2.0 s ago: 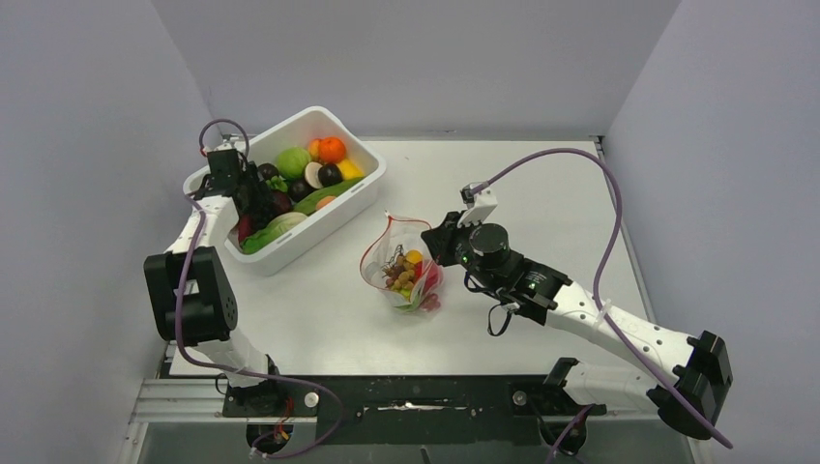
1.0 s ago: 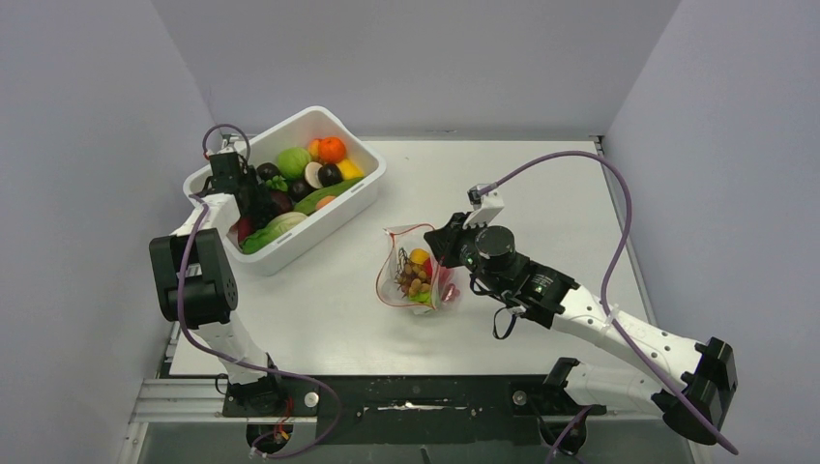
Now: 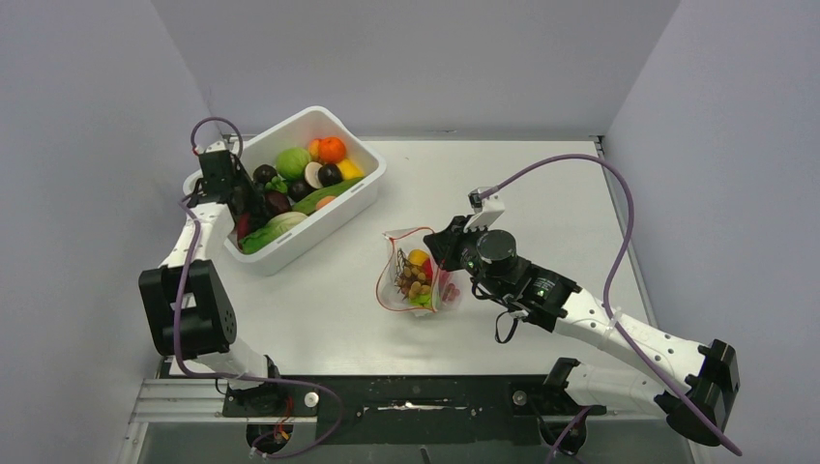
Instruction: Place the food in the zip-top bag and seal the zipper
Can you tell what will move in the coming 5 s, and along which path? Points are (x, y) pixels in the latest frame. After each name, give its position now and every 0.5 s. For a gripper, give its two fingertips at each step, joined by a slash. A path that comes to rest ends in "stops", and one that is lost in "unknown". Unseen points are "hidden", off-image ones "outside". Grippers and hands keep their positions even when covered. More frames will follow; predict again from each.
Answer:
clear zip-top bag with red zipper: (416, 270) (418, 272) (415, 273) (412, 271) (404, 268) (397, 263) stops
bunch of dark grapes: (258, 206) (268, 205) (273, 206) (292, 190) (307, 191) (337, 212) (360, 236) (379, 258) (379, 261) (379, 265) (385, 270)
robot's left gripper: (250, 201)/(258, 197) (253, 192)/(260, 189) (255, 184)/(261, 181) (269, 167)/(276, 165) (292, 163)/(297, 161) (322, 178)/(325, 177) (350, 210)/(352, 210) (376, 237)/(378, 236) (377, 242)/(383, 241) (372, 234)/(387, 232) (347, 218)/(367, 217)
robot's right gripper: (426, 238)/(428, 238) (423, 241)/(425, 241) (417, 242)/(419, 242) (409, 239)/(411, 239) (399, 232)/(401, 232) (390, 223)/(392, 223) (384, 215)/(386, 215) (381, 216)/(383, 216) (380, 217)/(382, 217) (383, 218)/(385, 218) (399, 223)/(401, 223)

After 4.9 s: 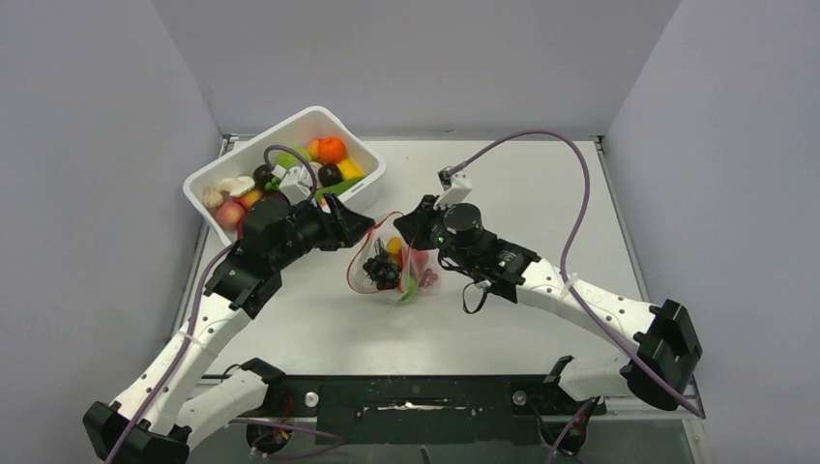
clear zip-top bag with red zipper: (393, 261) (404, 264) (413, 267) (419, 269) (424, 270) stops
bunch of dark grapes: (382, 268) (395, 276) (405, 282) (411, 283) (417, 285) stops
white oyster mushroom: (234, 186) hidden hidden hidden (234, 186) (234, 186) (234, 186) (234, 186) (242, 192) (245, 203) (245, 203)
robot's left gripper: (354, 221)/(372, 220) (301, 221)/(327, 216) (248, 200)/(262, 189) (241, 197)/(246, 183) (234, 198)/(234, 186) (230, 200)/(231, 188) (237, 196)/(237, 185) (238, 193)/(238, 191) (228, 182)/(228, 180) (226, 191)/(228, 182) (228, 199)/(234, 186)
robot's right gripper: (396, 222)/(398, 222) (414, 230)/(416, 230) (422, 231)/(424, 231) (424, 231)/(426, 230) (427, 231)/(429, 231) (430, 229)/(432, 229) stops

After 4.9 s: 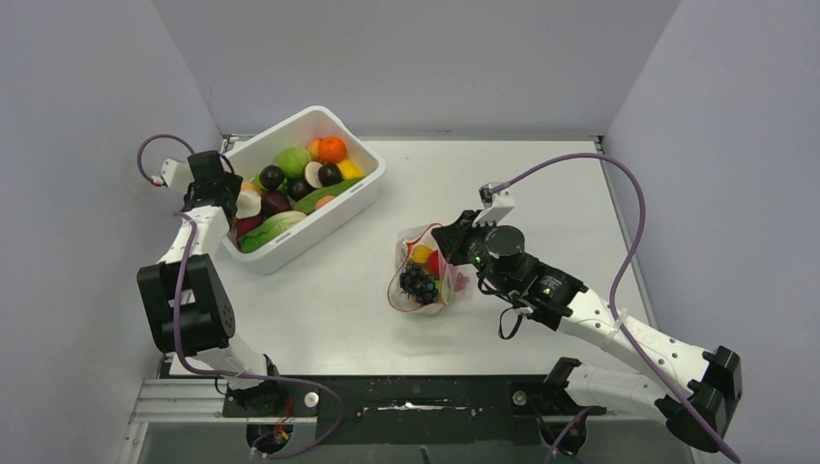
clear zip-top bag with red zipper: (427, 269) (429, 269) (432, 269) (433, 269) (432, 269) (428, 269) (421, 268) (413, 265) stops
bunch of dark grapes: (419, 285) (421, 284) (423, 283) (424, 283) (423, 284) (420, 283) (411, 276) (405, 275) (400, 277) (395, 274) (403, 274)
white oyster mushroom: (245, 203) (246, 203) (245, 203) (243, 201) (242, 194) (263, 193) (311, 203) (361, 225) (396, 245) (398, 245) (403, 284)
robot's left gripper: (226, 194)/(231, 181) (228, 204)/(235, 189) (232, 202)/(235, 194) (231, 203)/(234, 198) (224, 192)/(228, 187) (241, 192)/(246, 187) (293, 199)/(297, 196) (353, 212)/(356, 211) (385, 238)/(388, 239) (387, 243)/(393, 246) (382, 244)/(395, 258)
robot's right gripper: (435, 230)/(437, 230) (436, 229)/(438, 229) (436, 229)/(438, 229) (436, 229)/(438, 229) (435, 230)/(437, 230) (431, 232)/(433, 231) (419, 227)/(421, 226) (409, 222)/(411, 222) stops

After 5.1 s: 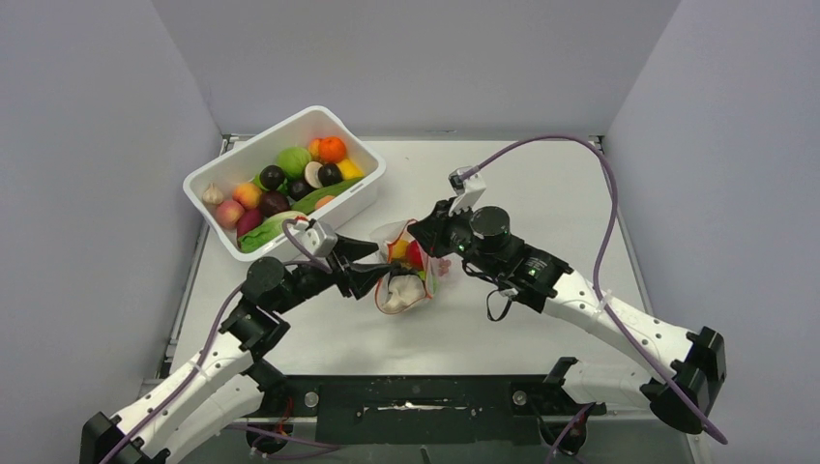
clear zip-top bag with red zipper: (409, 267) (414, 295) (412, 310) (410, 311) (409, 312) (408, 312) (408, 313) (408, 314) (409, 311) (414, 304) (414, 304)
bunch of dark grapes: (405, 274) (411, 302) (407, 321) (405, 321) (405, 322) hidden hidden hidden hidden (423, 317) (423, 316)
white oyster mushroom: (404, 292) (425, 319) (427, 335) (428, 335) (428, 335) (430, 338) (431, 340) (432, 342) (435, 340) (440, 329) (441, 329)
robot's left gripper: (379, 246)/(392, 264) (375, 263)/(383, 290) (387, 285)/(389, 310) (392, 295)/(392, 301) (389, 296)/(389, 299) (388, 294)/(388, 297) (388, 295)/(388, 298) (388, 296)/(389, 298) (385, 291)/(385, 293) (382, 279)/(386, 299) (389, 282)/(391, 292)
robot's right gripper: (409, 227)/(411, 227) (415, 253)/(417, 252) (407, 267)/(408, 265) (402, 269)/(403, 267) (406, 269)/(412, 260) (402, 287)/(411, 264) (383, 321)/(386, 297) (382, 315)/(386, 301) (400, 293)/(402, 288) (395, 287)/(396, 282) (390, 294)/(390, 288)

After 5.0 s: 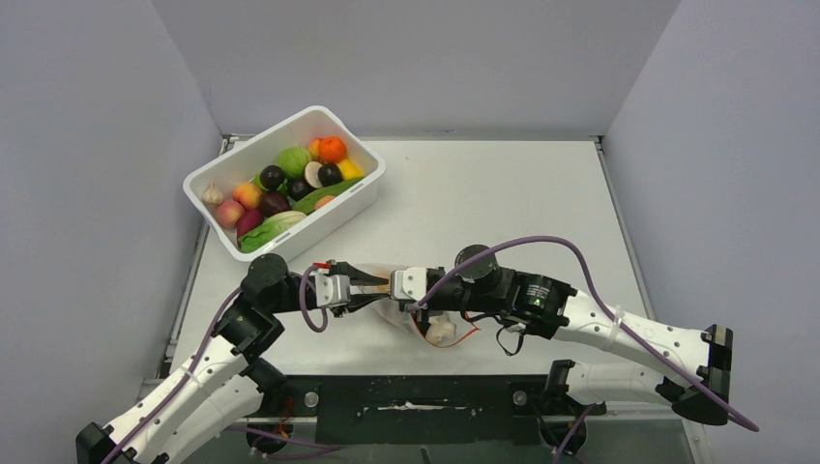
clear zip-top bag with red zipper: (414, 304) (414, 302) (413, 298) (404, 303) (397, 303) (395, 301) (395, 296) (396, 296) (393, 307) (391, 310) (419, 281)
bunch of dark grapes: (423, 317) (423, 314) (426, 306) (419, 314) (412, 317) (408, 317) (407, 311) (410, 313) (413, 323) (414, 317) (437, 285)
robot's left gripper: (389, 281)/(390, 292) (391, 286)/(391, 289) (385, 276)/(385, 279) (373, 268)/(374, 271) (358, 264)/(359, 267) (346, 259)/(348, 262) (337, 254)/(338, 256) (332, 251)/(333, 253) (331, 260)/(333, 263) (328, 255)/(339, 267) (318, 233)/(344, 254)
robot's right gripper: (390, 293)/(390, 288) (390, 290)/(390, 285) (395, 282)/(396, 277) (405, 279)/(406, 274) (419, 279)/(420, 274) (436, 284)/(437, 279) (455, 289)/(457, 284) (466, 291)/(469, 287) (463, 299)/(465, 295) (453, 274)/(456, 271) (496, 242)/(499, 242)

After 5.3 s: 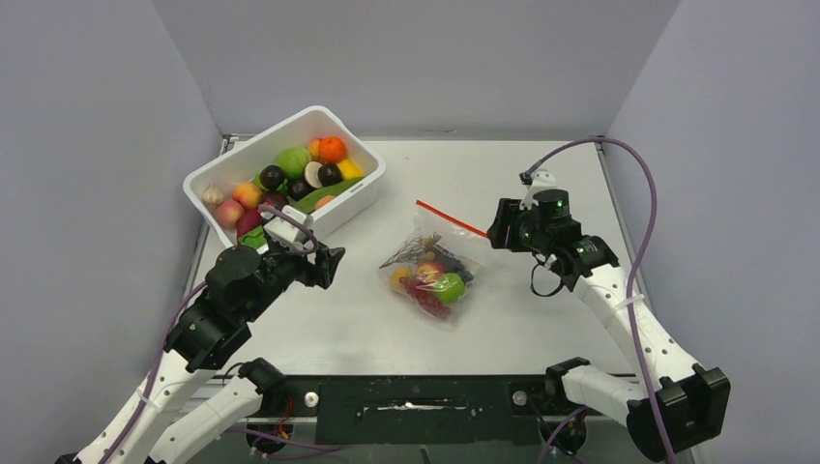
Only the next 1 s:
robot's left gripper: (314, 231)/(344, 247) (297, 225)/(330, 231) (292, 212)/(327, 215)
robot's right gripper: (490, 233)/(511, 233) (498, 216)/(538, 217) (511, 216)/(551, 214)

